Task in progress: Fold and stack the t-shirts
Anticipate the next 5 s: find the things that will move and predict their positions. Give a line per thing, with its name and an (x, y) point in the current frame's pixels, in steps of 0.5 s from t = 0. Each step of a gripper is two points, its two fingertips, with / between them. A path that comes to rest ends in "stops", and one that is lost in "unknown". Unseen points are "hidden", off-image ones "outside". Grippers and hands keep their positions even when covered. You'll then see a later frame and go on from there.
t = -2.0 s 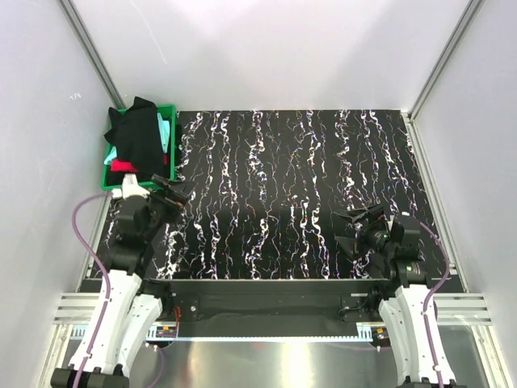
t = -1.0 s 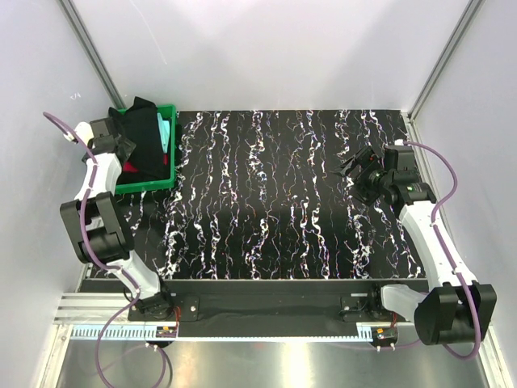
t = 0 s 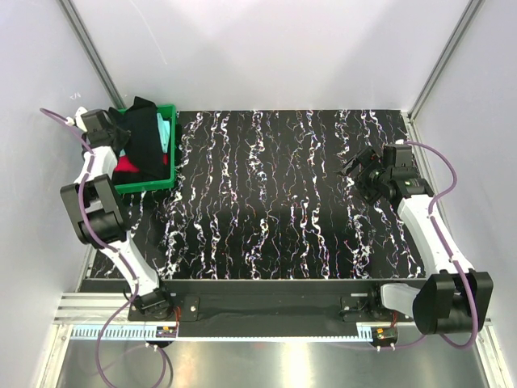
black t-shirt: (139, 137) (141, 140) (190, 145) (273, 227) (287, 242) (287, 242) (275, 213) (257, 180) (245, 168) (245, 192) (246, 215)
robot's left gripper: (124, 136)/(125, 135) (123, 115)/(123, 115) (179, 95)/(179, 95) (209, 192)/(230, 185) (228, 213)/(250, 209) (249, 205)/(266, 203) (258, 195)/(258, 195) (189, 125)/(189, 125) (211, 209)/(221, 209) (197, 216)/(221, 212) (177, 256)/(194, 240)
robot's right gripper: (336, 171)/(352, 191) (336, 169)/(351, 189) (327, 170)/(342, 189) (316, 186)/(332, 203) (305, 197)/(324, 208) (300, 195)/(315, 204) (307, 185)/(307, 185) (291, 106)/(291, 106) (314, 203)/(321, 208) (299, 196)/(318, 205) (235, 185)/(256, 187)

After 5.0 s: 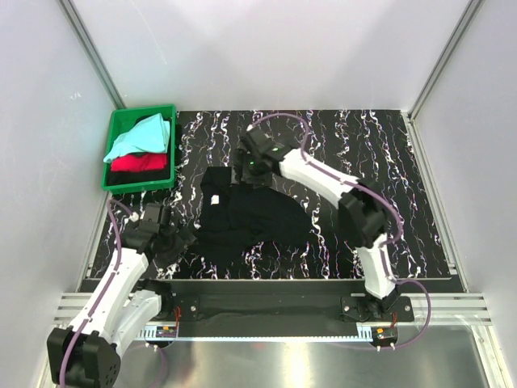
black t-shirt: (246, 217) (246, 217) (254, 220) (266, 225) (273, 234) (273, 237) (273, 237) (273, 237) (273, 237) (273, 237) (257, 214)
robot's left gripper: (177, 258)/(194, 242) (184, 252)/(199, 237) (187, 228)/(187, 228) (166, 222)/(166, 222) (144, 190)/(144, 190) (181, 206)/(200, 198) (212, 197)/(229, 195) (219, 206)/(236, 205) (226, 204)/(238, 203) (239, 202)/(239, 202) (224, 172)/(224, 172)
robot's right gripper: (233, 185)/(254, 187) (241, 198)/(248, 197) (271, 179)/(271, 179) (344, 225)/(344, 225) (326, 236)/(326, 236) (284, 215)/(306, 212) (286, 189)/(303, 187) (292, 181)/(307, 178) (291, 186)/(306, 184) (300, 184)/(302, 184) (301, 169)/(301, 169)

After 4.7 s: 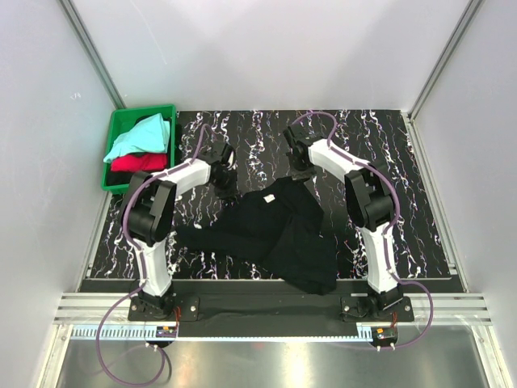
black t-shirt: (273, 237) (243, 193) (208, 154) (161, 160) (135, 186) (166, 188) (182, 183) (175, 184) (168, 183) (117, 200) (184, 205)
robot's left gripper: (237, 201)/(237, 201) (207, 135)/(207, 135) (150, 85)/(150, 85) (26, 89)/(26, 89) (36, 73)/(36, 73) (145, 69)/(145, 69) (109, 84)/(109, 84) (115, 84)/(115, 84) (100, 90)/(100, 90) outside (160, 42)/(160, 42)
robot's right gripper: (301, 182)/(301, 182) (298, 149)/(298, 149) (277, 140)/(277, 140) (255, 117)/(255, 117) (253, 124)/(253, 124) (198, 191)/(213, 180) (194, 184)/(213, 172) (189, 178)/(207, 164) (191, 189)/(191, 189) (181, 171)/(181, 171) (256, 169)/(256, 169)

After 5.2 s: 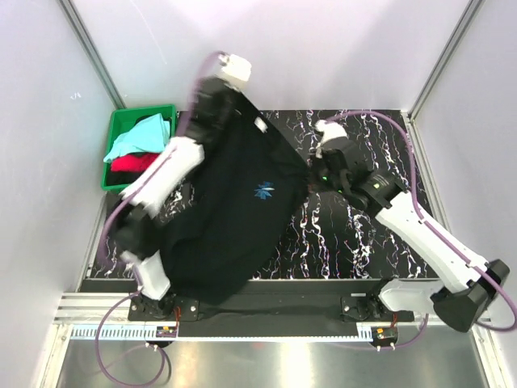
black t-shirt: (229, 202) (273, 220) (273, 221) (271, 197) (269, 182) (269, 181) (270, 182) (273, 183) (279, 188) stops
robot's left gripper: (232, 89)/(232, 89) (222, 129)/(245, 134) (225, 220)/(239, 219) (222, 190)/(235, 187) (210, 186)/(228, 183) (208, 206)/(225, 204) (204, 205)/(220, 202) (200, 204)/(216, 201) (197, 204)/(214, 201) (175, 212)/(185, 207) (175, 227)/(182, 221)
robot's right gripper: (307, 177)/(307, 177) (341, 209)/(341, 209) (353, 218)/(353, 218) (343, 181)/(343, 181) (346, 173)/(368, 183) (317, 203)/(331, 211) (323, 208)/(326, 210) (362, 214)/(362, 214) (369, 209)/(369, 209) (360, 203)/(382, 215) (366, 220)/(374, 226)

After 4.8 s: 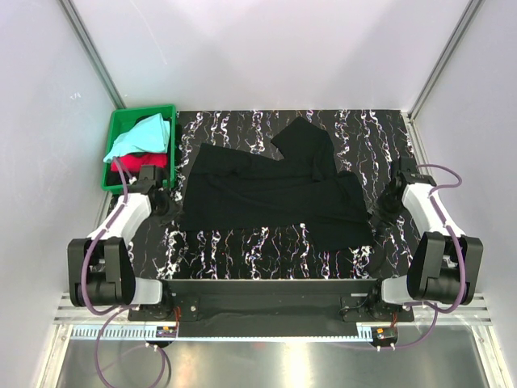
black t-shirt: (279, 189) (279, 189) (279, 189) (279, 189) (279, 189) (288, 178) (290, 138) (290, 119) (300, 142) (300, 108) (296, 58)
robot's left gripper: (172, 225)/(180, 219) (177, 232)/(184, 225) (179, 226)/(179, 226) (177, 222)/(177, 222) (178, 222)/(178, 222) (180, 206)/(180, 206) (163, 109)/(163, 109) (78, 55)/(78, 55) outside outside (138, 21)/(138, 21)
robot's right gripper: (369, 220)/(376, 225) (364, 221)/(373, 228) (361, 226)/(373, 237) (363, 234)/(374, 245) (367, 238)/(375, 245) (382, 207)/(382, 207) (435, 73)/(435, 73) outside outside outside outside

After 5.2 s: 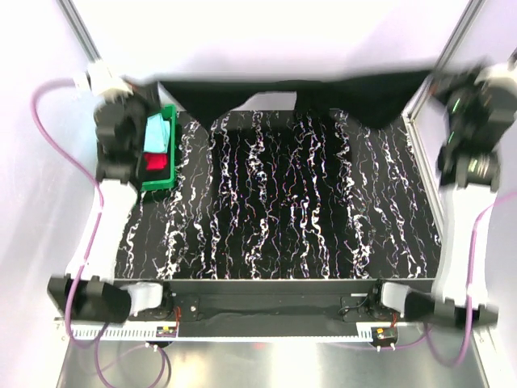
black t-shirt: (299, 97) (288, 179) (284, 192) (283, 194) (283, 188) (283, 185) stops
robot's left gripper: (153, 81)/(153, 81) (172, 207)/(172, 207) (159, 241)/(159, 241) (158, 239)/(158, 239) (165, 213)/(165, 213) (167, 211)/(167, 211) (171, 207)/(171, 207) (172, 203)/(172, 203) (172, 204)/(172, 204) (172, 199)/(172, 199) (160, 196)/(179, 189)
robot's right gripper: (437, 70)/(437, 70) (388, 210)/(388, 210) (381, 248)/(381, 248) (380, 246)/(380, 246) (370, 205)/(370, 205) (358, 185)/(358, 185) (359, 181)/(359, 181) (362, 183)/(362, 183) (359, 179)/(359, 179) stops

